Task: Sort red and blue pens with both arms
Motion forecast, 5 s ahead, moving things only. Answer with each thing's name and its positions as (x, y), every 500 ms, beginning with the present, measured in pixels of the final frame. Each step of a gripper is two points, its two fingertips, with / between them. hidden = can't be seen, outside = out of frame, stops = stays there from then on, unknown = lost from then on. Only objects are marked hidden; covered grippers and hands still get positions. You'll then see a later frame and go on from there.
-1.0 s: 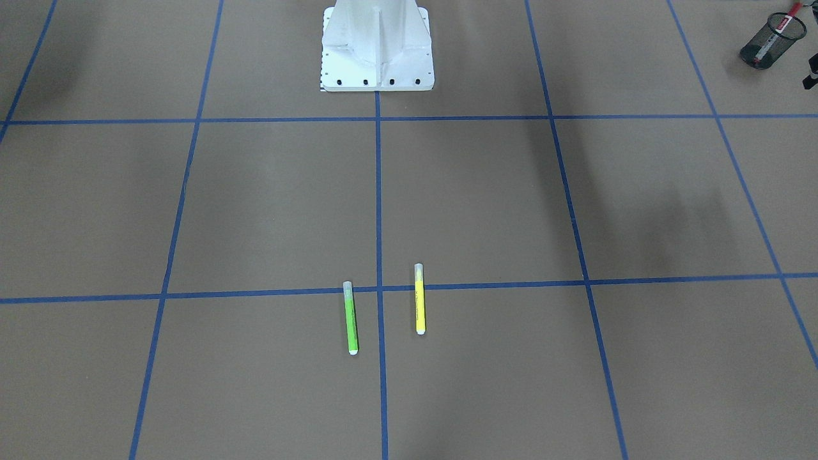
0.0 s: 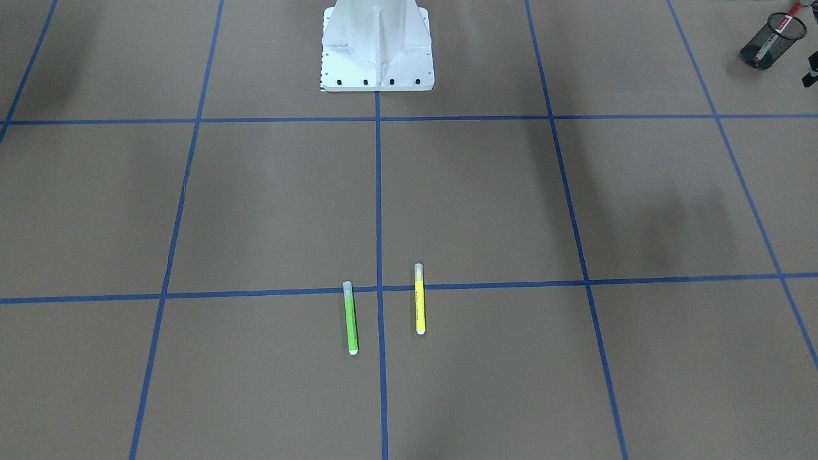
robot's left gripper: outside/(805, 85) outside/(804, 84) outside/(804, 86) outside/(806, 90) outside/(809, 96) outside outside outside outside outside outside

